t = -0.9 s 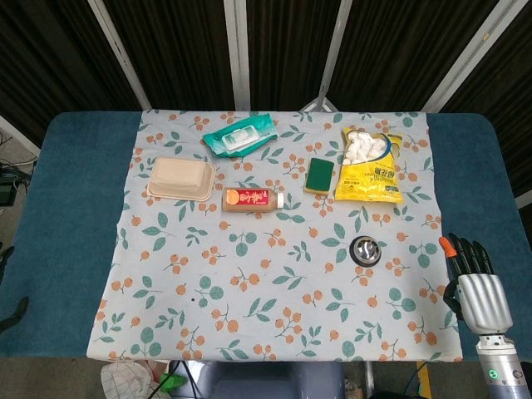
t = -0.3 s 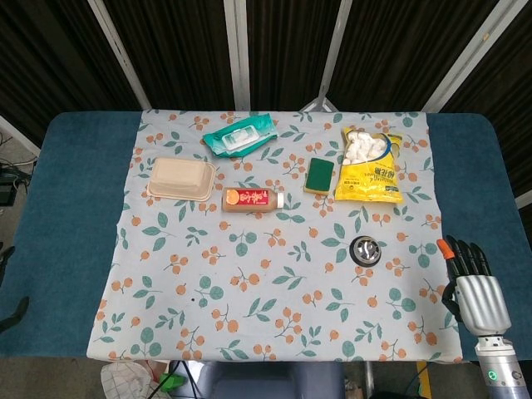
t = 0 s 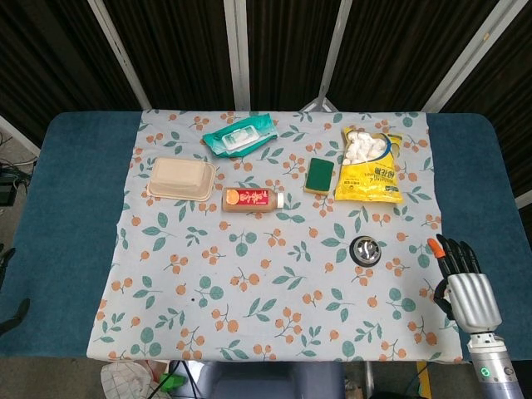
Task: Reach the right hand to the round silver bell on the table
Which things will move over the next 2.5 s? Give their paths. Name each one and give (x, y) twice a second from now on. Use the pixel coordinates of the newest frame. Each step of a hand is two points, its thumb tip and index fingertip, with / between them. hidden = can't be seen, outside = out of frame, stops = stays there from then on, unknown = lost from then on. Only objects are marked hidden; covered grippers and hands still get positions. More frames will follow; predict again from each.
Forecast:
right robot hand: (445, 280)/(430, 240) (402, 256)/(385, 220) (367, 250)/(354, 219) (350, 250)/(336, 221) (349, 244)/(332, 212) (403, 265)/(386, 227)

